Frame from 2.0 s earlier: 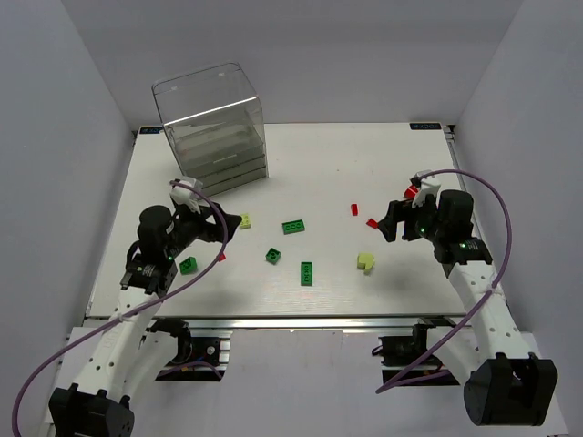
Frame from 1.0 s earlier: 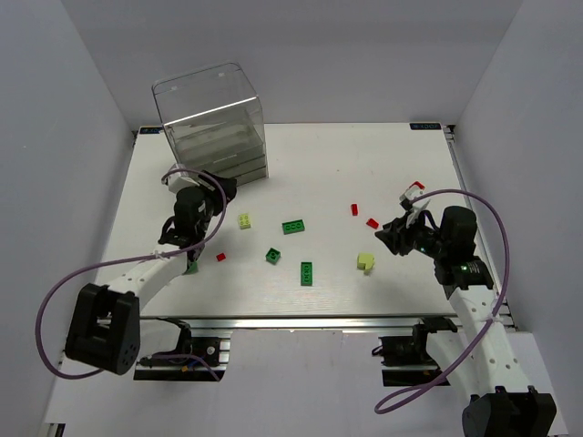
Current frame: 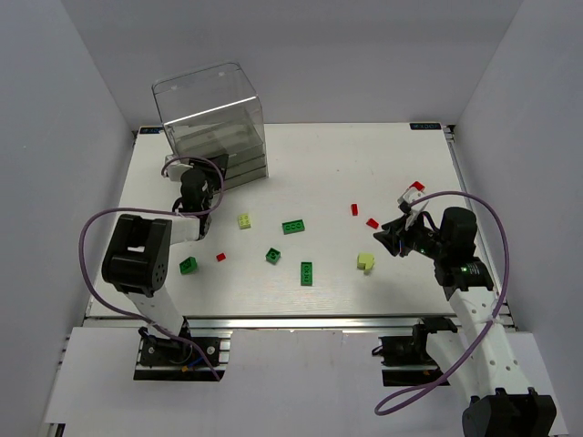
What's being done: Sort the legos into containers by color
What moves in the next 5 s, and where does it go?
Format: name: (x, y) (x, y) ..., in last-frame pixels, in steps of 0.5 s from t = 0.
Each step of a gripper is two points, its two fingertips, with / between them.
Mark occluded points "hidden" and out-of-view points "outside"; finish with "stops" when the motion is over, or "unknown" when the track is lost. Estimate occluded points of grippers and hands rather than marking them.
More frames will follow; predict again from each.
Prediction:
clear plastic container lid: (212, 115) (212, 113) (212, 108) (210, 100) (210, 100) (209, 99) (208, 97) (208, 96) (207, 93) stops
robot's left gripper: (223, 161)/(225, 154) (226, 157)/(226, 155) (229, 152)/(229, 151) (227, 143)/(228, 141) (226, 143)/(227, 141) (224, 142)/(226, 140) (223, 138)/(225, 136) (223, 136)/(225, 134) (218, 143)/(223, 137) (212, 162)/(213, 161) (210, 158)/(210, 158)
robot's right gripper: (374, 233)/(381, 226) (373, 234)/(381, 226) (371, 236)/(378, 229) (371, 237)/(378, 230) (346, 219)/(354, 209) (289, 163)/(289, 163) (263, 140)/(263, 140) (254, 127)/(254, 127) (258, 119)/(258, 119) (258, 114)/(258, 114) (258, 114)/(258, 114)

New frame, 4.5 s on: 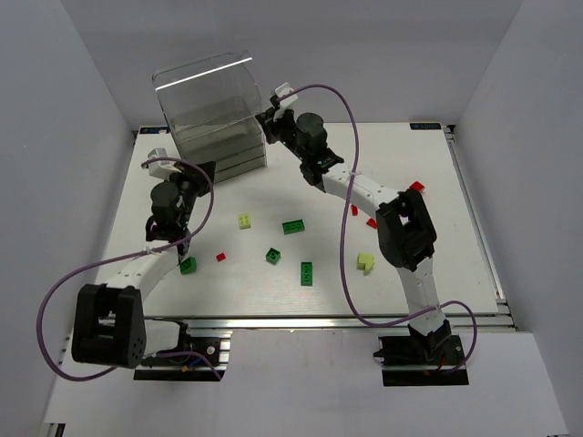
clear plastic container lid: (206, 89) (206, 89) (206, 89) (206, 87) (206, 84) (206, 83) (206, 82) (205, 80) stops
long green lego brick: (293, 227) (293, 227) (293, 227) (293, 227) (293, 227) (293, 227) (293, 227) (293, 226) (278, 186) (263, 143) (248, 120)
robot's left gripper: (212, 162)/(212, 162) (210, 157)/(210, 157) (205, 131)/(206, 130) (203, 123)/(203, 123) (205, 113)/(205, 112) (209, 117)/(210, 116) (209, 115)/(209, 114) (209, 112)/(209, 111) (209, 112)/(209, 111) (210, 107)/(211, 106) (212, 103)/(212, 102)
robot's right gripper: (258, 114)/(258, 114) (258, 114)/(258, 114) (258, 114)/(258, 114) (259, 114)/(260, 114) (264, 159)/(276, 139) (297, 229)/(292, 205) (298, 236)/(293, 214) (295, 231)/(293, 220) (293, 215)/(291, 207) (267, 156)/(267, 146) (250, 127)/(251, 117)

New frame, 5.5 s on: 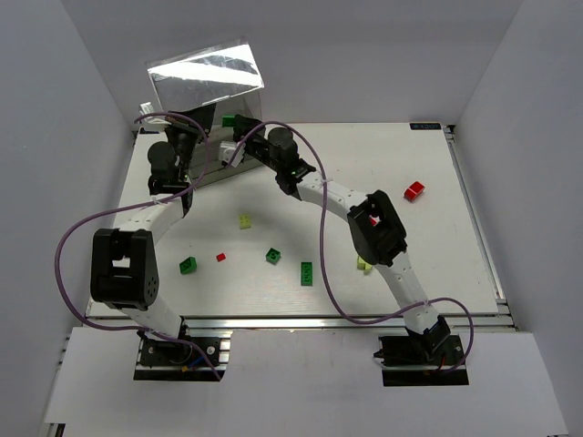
robot's right gripper: (235, 125)/(236, 116) (228, 132)/(228, 124) (224, 126)/(228, 118) (229, 120)/(235, 112) (232, 122)/(239, 114) (231, 124)/(242, 112) (232, 141)/(238, 130) (249, 173)/(245, 148) (327, 274)/(309, 260) (314, 272)/(290, 258) (315, 280)/(293, 271)

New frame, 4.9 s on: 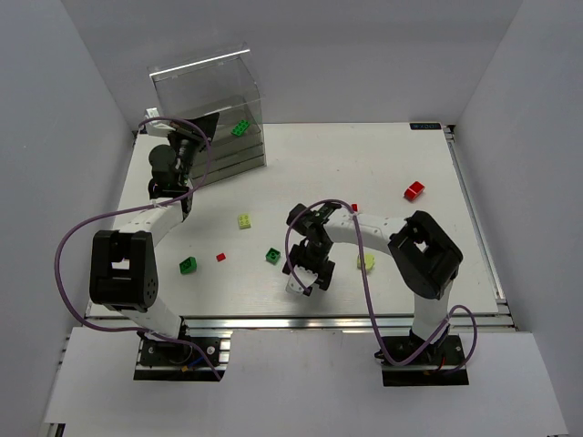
small square green lego brick: (273, 256) (273, 256) hidden (236, 234) stops
robot's right gripper: (316, 280)/(293, 270) (311, 279)/(300, 275) (286, 259)/(278, 252) (263, 202)/(260, 192) (237, 151)/(240, 141) (231, 126)/(238, 117) (236, 119)/(244, 113) (235, 125)/(245, 118) (233, 142)/(243, 131) (230, 174)/(229, 160) (246, 222)/(239, 200)

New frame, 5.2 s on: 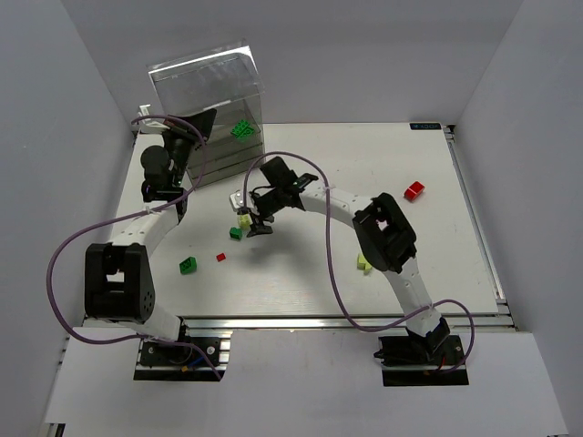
small square green lego brick: (236, 234) (236, 234) (236, 234) (236, 234) (236, 234) hidden (242, 123) (240, 123) (242, 127) stops
robot's right gripper: (246, 236)/(238, 215) (239, 241)/(234, 221) (236, 239)/(233, 221) (234, 239)/(233, 232) (231, 224)/(231, 218) (242, 137)/(246, 131) (237, 131)/(242, 126) (235, 123)/(241, 119) (232, 134)/(246, 122) (246, 129)/(246, 129) (244, 108)/(244, 108)

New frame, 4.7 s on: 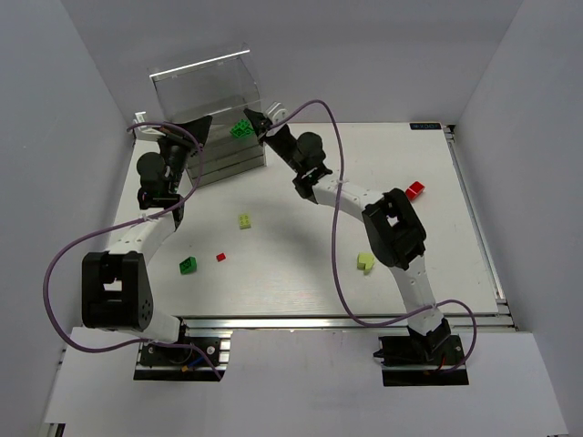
clear plastic container lid: (206, 82) (206, 80) (206, 81) (206, 86) (207, 90) (207, 92) (207, 93) (207, 95) (208, 96) (207, 94) (206, 89)
chunky green lego brick: (188, 266) (188, 266) (188, 266) (188, 266) (188, 266) (188, 266) (188, 264) (191, 252) (200, 218) (203, 179) (206, 174)
robot's left gripper: (207, 117)/(208, 116) (206, 117)/(207, 116) (202, 143)/(210, 135) (192, 205)/(198, 198) (183, 264)/(198, 240) (189, 279)/(200, 253) (188, 274)/(196, 253) (189, 265)/(193, 255) (201, 220)/(208, 212) (204, 183)/(211, 179) (208, 181)/(213, 177)
robot's right gripper: (245, 110)/(245, 110) (244, 98)/(244, 98) (245, 97)/(245, 97) (248, 108)/(248, 108) (250, 116)/(250, 116) (250, 117)/(250, 117) (251, 120)/(251, 120) (251, 123)/(251, 123) (251, 124)/(251, 124) (250, 121)/(250, 121) (248, 112)/(248, 112)

